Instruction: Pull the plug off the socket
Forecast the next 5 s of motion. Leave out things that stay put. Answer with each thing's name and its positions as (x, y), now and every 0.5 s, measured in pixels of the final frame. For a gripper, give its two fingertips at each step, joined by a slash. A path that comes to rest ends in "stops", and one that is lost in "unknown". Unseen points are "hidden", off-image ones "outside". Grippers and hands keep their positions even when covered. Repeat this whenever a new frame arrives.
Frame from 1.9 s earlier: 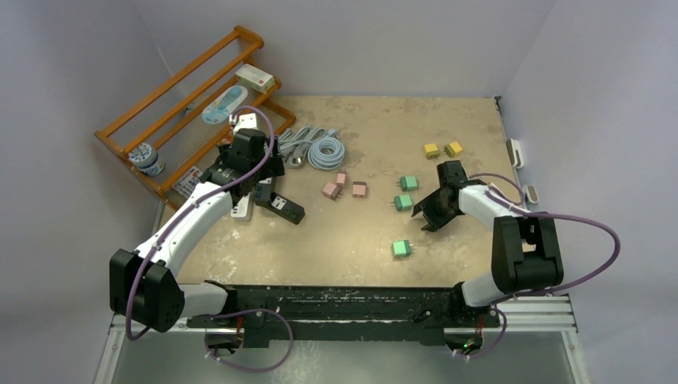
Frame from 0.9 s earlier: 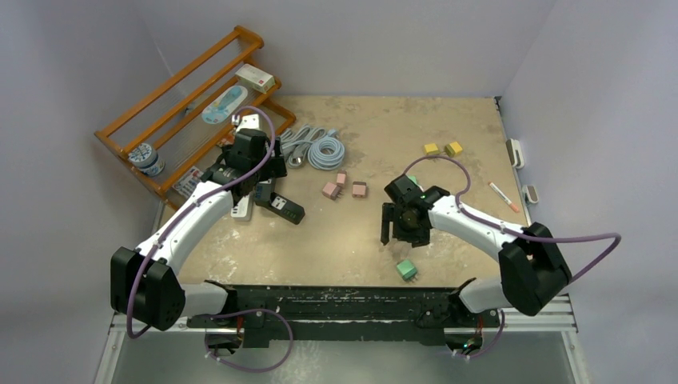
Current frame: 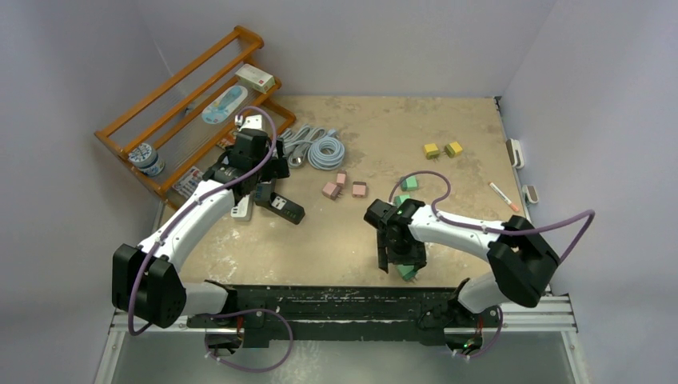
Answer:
green plug adapter: (407, 272) (406, 272) hidden hidden (421, 244) (421, 244) (421, 244) (421, 244) (412, 198) (408, 174) (409, 171)
robot's right gripper: (389, 270)/(413, 269) (386, 273)/(409, 273) (382, 285)/(406, 287) (376, 281)/(399, 282) (385, 245)/(407, 247) (390, 201)/(412, 204) (415, 231)/(436, 243) (413, 237)/(431, 250) (412, 205)/(421, 212) (404, 181)/(413, 187) (407, 152)/(426, 165)

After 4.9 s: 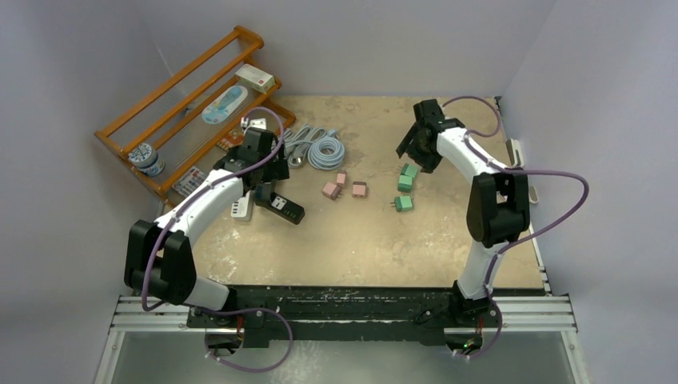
yellow plug adapter: hidden (431, 151) (431, 151) (431, 151) (416, 155) (406, 157) stops
yellow plug adapter: hidden (453, 148) (453, 148) (449, 149) (431, 154) (430, 162) (433, 168) (435, 179) (427, 180) (425, 182) (427, 187)
robot's right gripper: (403, 157)/(422, 169) (443, 142)/(458, 156) (475, 136)/(483, 146) (460, 143)/(465, 150) (428, 142)/(432, 147) (419, 148)/(424, 154) (439, 160)/(445, 166) (442, 172)/(453, 185) (427, 168)/(437, 183) (422, 174)/(433, 185) (426, 180)/(436, 186)

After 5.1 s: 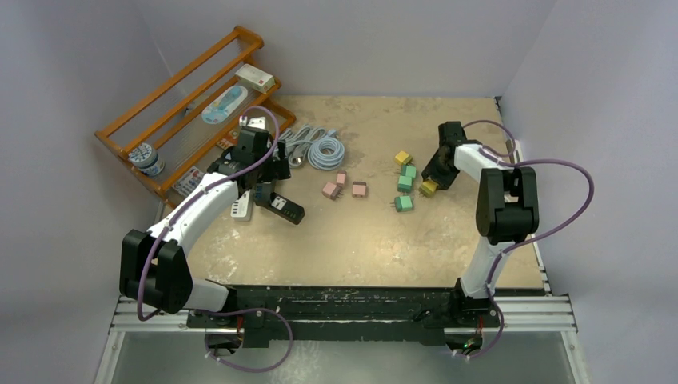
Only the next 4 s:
yellow plug adapter: (403, 158) (403, 158) (403, 158) (403, 158) (403, 158) (406, 160) (380, 156) (373, 157) (373, 158)
yellow plug adapter: (428, 188) (379, 134) (363, 156) (361, 156) stops
robot's left gripper: (255, 175)/(286, 171) (254, 175)/(286, 171) (253, 175)/(284, 171) (253, 175)/(284, 171) (253, 175)/(284, 171) (253, 176)/(285, 172) (253, 176)/(285, 172) (253, 176)/(285, 172) (227, 135)/(263, 128)
robot's right gripper: (427, 181)/(437, 187) (378, 125)/(390, 128) (356, 149)/(372, 150) (383, 130)/(410, 131) (392, 156)/(413, 152) (399, 157)/(411, 155) (374, 145)/(385, 143) (361, 144)/(385, 141) (393, 106)/(424, 101)

